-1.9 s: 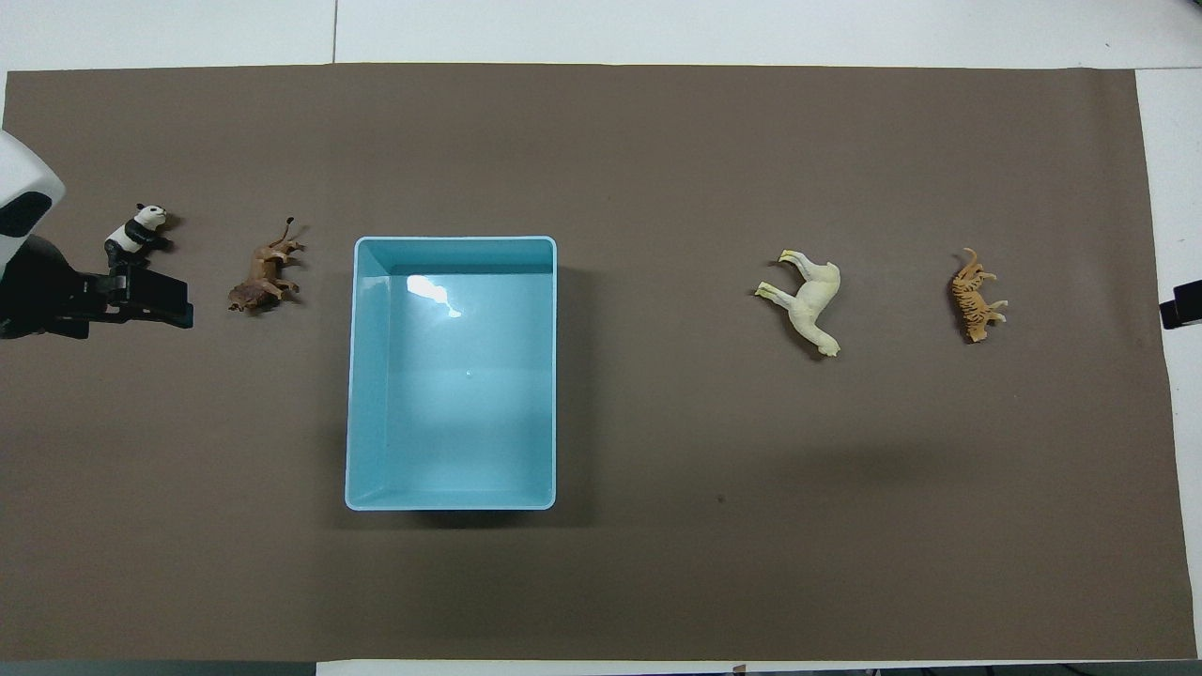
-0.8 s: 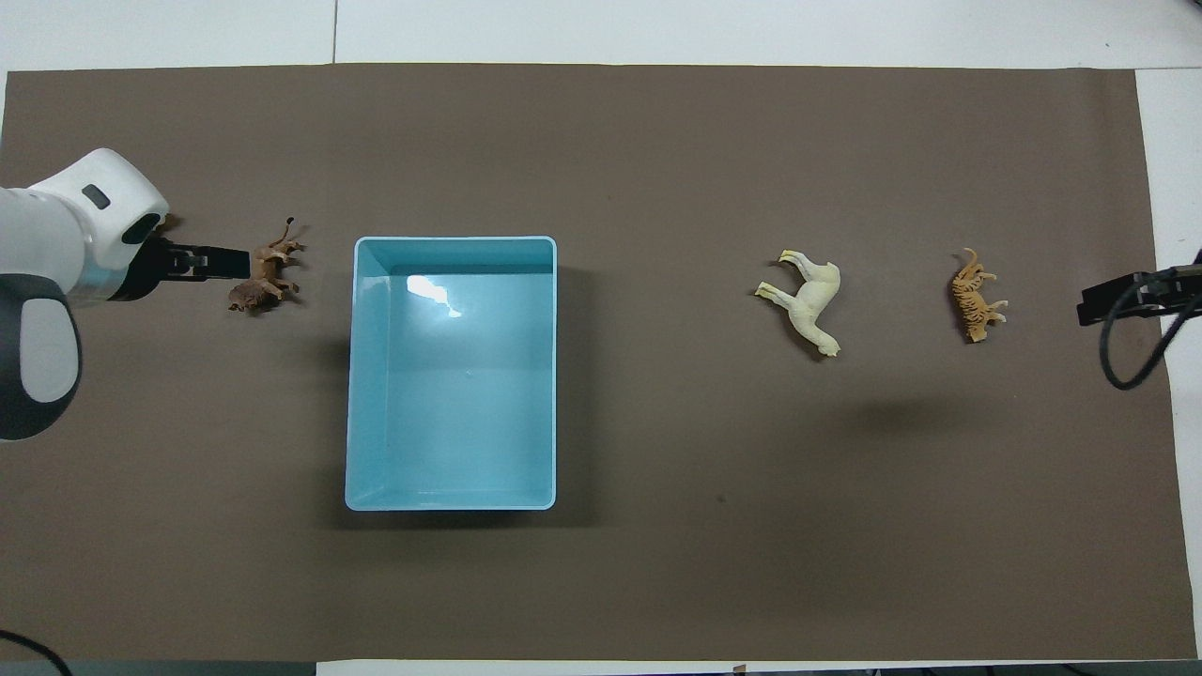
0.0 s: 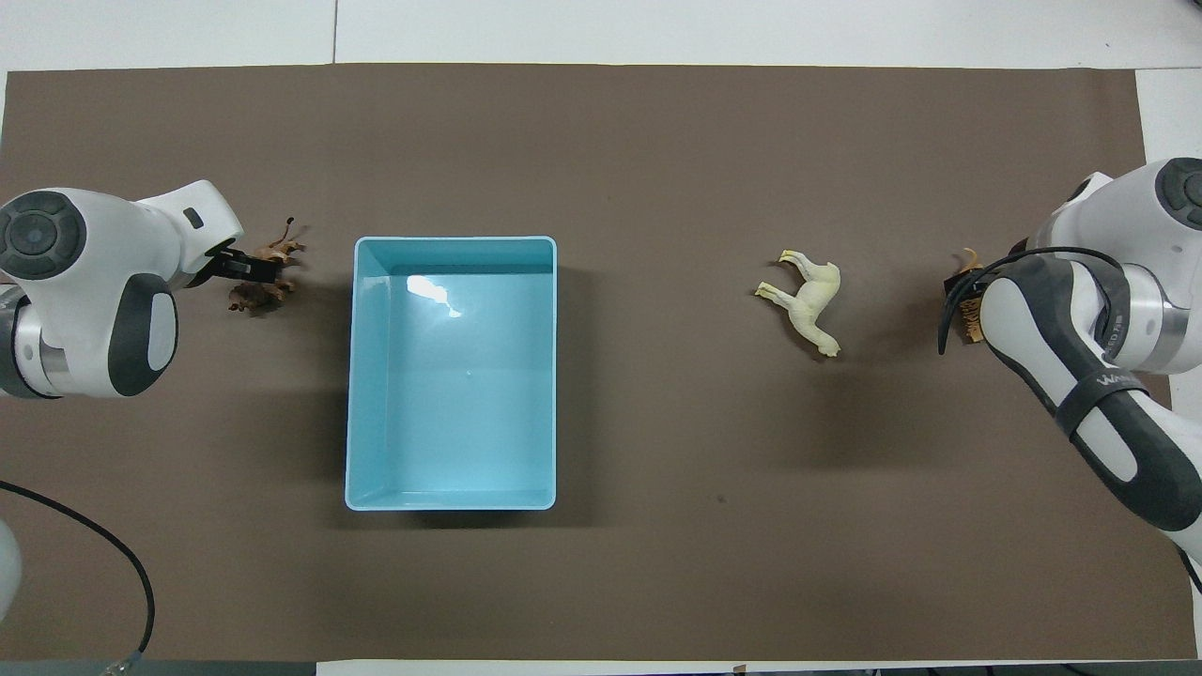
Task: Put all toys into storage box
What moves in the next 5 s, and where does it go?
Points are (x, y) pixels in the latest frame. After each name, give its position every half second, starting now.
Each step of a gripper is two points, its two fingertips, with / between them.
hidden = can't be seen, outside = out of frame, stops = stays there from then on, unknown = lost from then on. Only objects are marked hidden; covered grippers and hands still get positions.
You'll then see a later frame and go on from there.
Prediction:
brown toy lion: (265, 276) (257, 279) (255, 280) (255, 280) (255, 280) (253, 280) (251, 278) (247, 278) (215, 245) (363, 300) (419, 363)
orange toy tiger: (975, 299) (975, 299) (978, 297) (1023, 279) (922, 269) hidden hidden (485, 396) (485, 396) (485, 396) (500, 413)
left gripper: (278, 280)/(278, 265) (270, 291)/(273, 274) (277, 296)/(279, 281) (276, 297)/(278, 282) (274, 296)/(278, 281) (282, 302)/(287, 285) (281, 302)/(286, 285) (268, 295)/(275, 278) (243, 251)/(249, 231) (400, 285)/(403, 261) (359, 277)/(362, 256)
right gripper: (947, 284)/(977, 299) (940, 295)/(983, 303) (952, 292)/(987, 301) (996, 265)/(1033, 273) (829, 255)/(866, 272) (481, 333)/(492, 379) (451, 371)/(466, 413) (451, 320)/(469, 367) (618, 249)/(654, 275) (757, 231)/(803, 250) (779, 253)/(828, 271)

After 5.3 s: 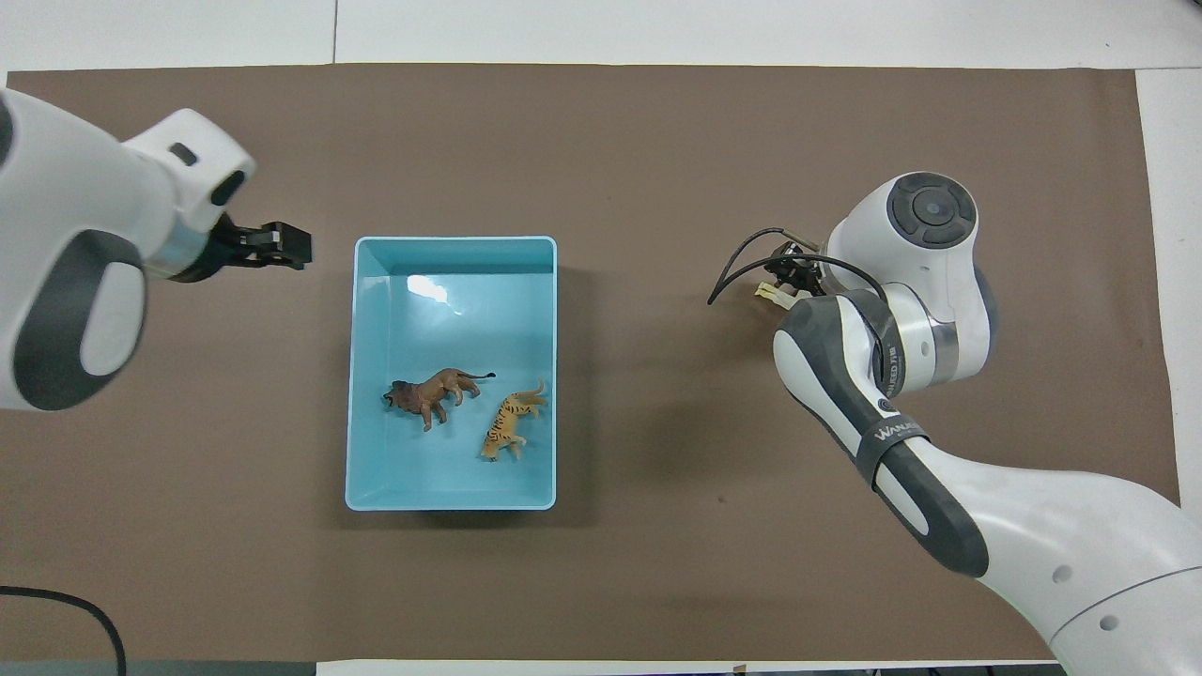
cream toy llama: (808, 300) (809, 300) (681, 298) (545, 295) (452, 296) (449, 306) (446, 316) (443, 326) (441, 337) (438, 347) (438, 347)
left gripper: (306, 265)/(310, 246) (122, 246)/(119, 227) (83, 257)/(91, 218) (51, 268)/(73, 210) (31, 276)/(60, 204) (35, 274)/(61, 201) (39, 273)/(61, 199) (43, 271)/(61, 197) (47, 270)/(62, 194) (50, 269)/(62, 192) (59, 267)/(65, 188)
right gripper: (776, 269)/(826, 285) (792, 279)/(829, 297) (662, 278)/(698, 296) (523, 276)/(560, 295) (465, 270)/(501, 291) (581, 257)/(610, 277) (697, 243)/(719, 264) (813, 230)/(829, 251) (929, 217)/(938, 238) (1045, 204)/(1047, 224) (1113, 223)/(1117, 242)

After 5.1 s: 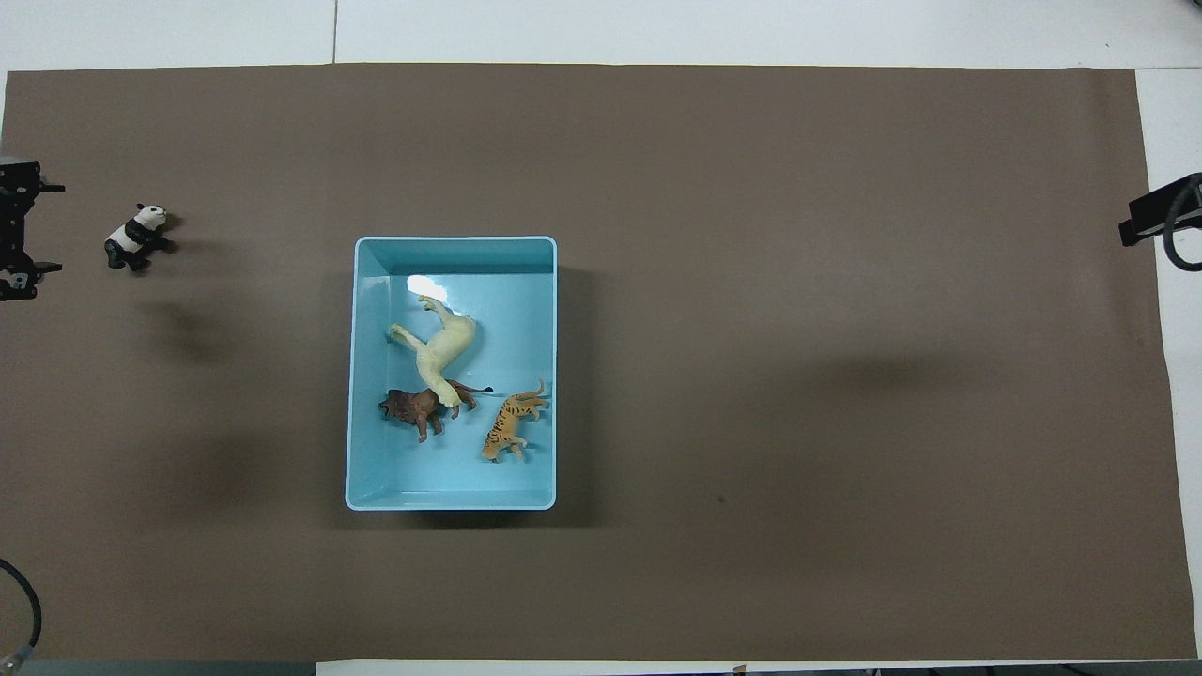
left gripper: (60, 267)/(66, 188) (60, 267)/(66, 188) (58, 267)/(66, 190) (56, 267)/(66, 190) (58, 266)/(67, 189) (92, 255)/(92, 178) (174, 243)/(205, 178) (162, 235)/(191, 167) (135, 222)/(142, 146) (136, 237)/(129, 160) (139, 247)/(128, 169)
right gripper: (1121, 225)/(1125, 244) (1161, 272)/(1166, 292) (1161, 312)/(1164, 332) (1157, 312)/(1161, 332) (1163, 302)/(1166, 323) stops

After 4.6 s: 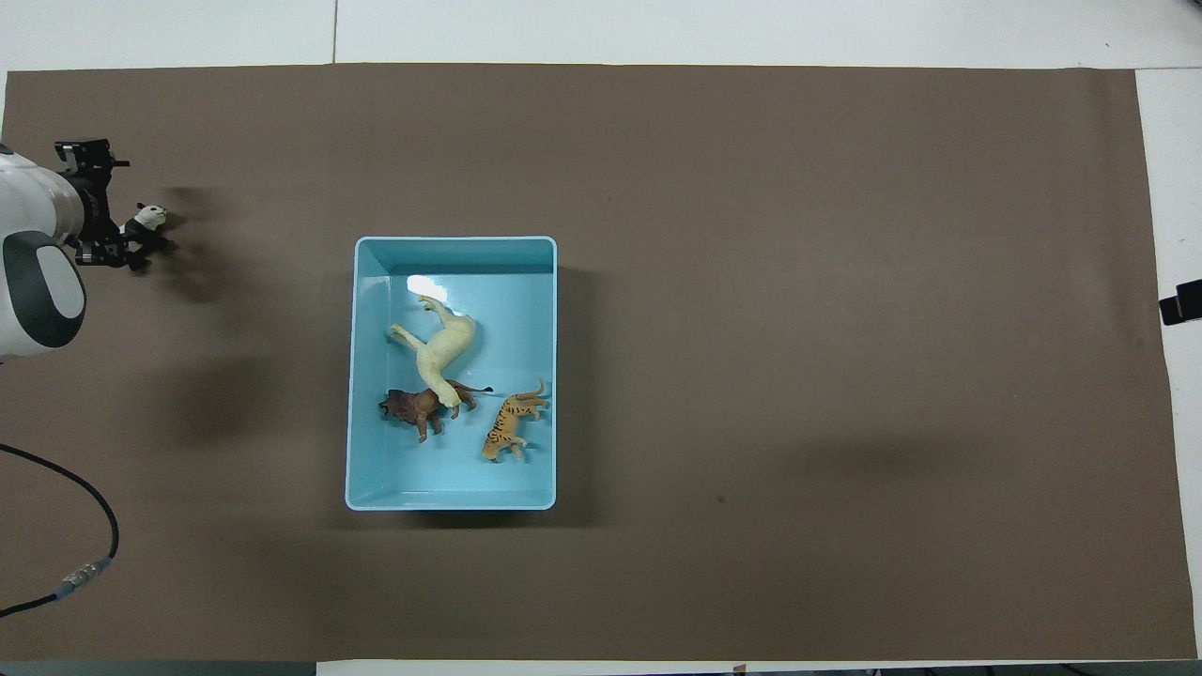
toy panda: (137, 237) (137, 237) (139, 235) (141, 233) (143, 215) (136, 190) (150, 158) (259, 167) (376, 264) (415, 324) (403, 336)
left gripper: (139, 240)/(130, 163) (139, 249)/(128, 171) (146, 257)/(133, 179) (152, 257)/(139, 184) (145, 233)/(137, 198) (148, 209)/(140, 174) (168, 181)/(162, 141) (270, 196)/(272, 153) (373, 292)/(390, 250) (399, 342)/(439, 290) (299, 301)/(323, 265)

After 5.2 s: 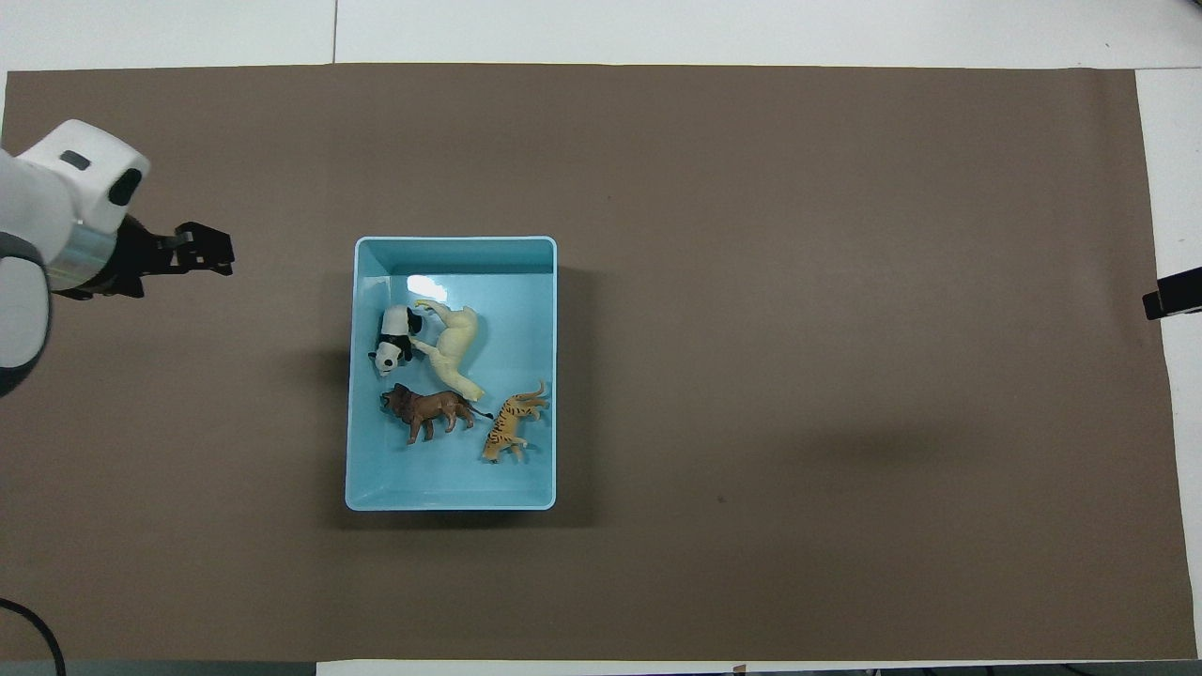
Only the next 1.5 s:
left gripper: (231, 270)/(233, 253) (158, 285)/(158, 271) (140, 315)/(140, 300) (137, 336)/(137, 321)

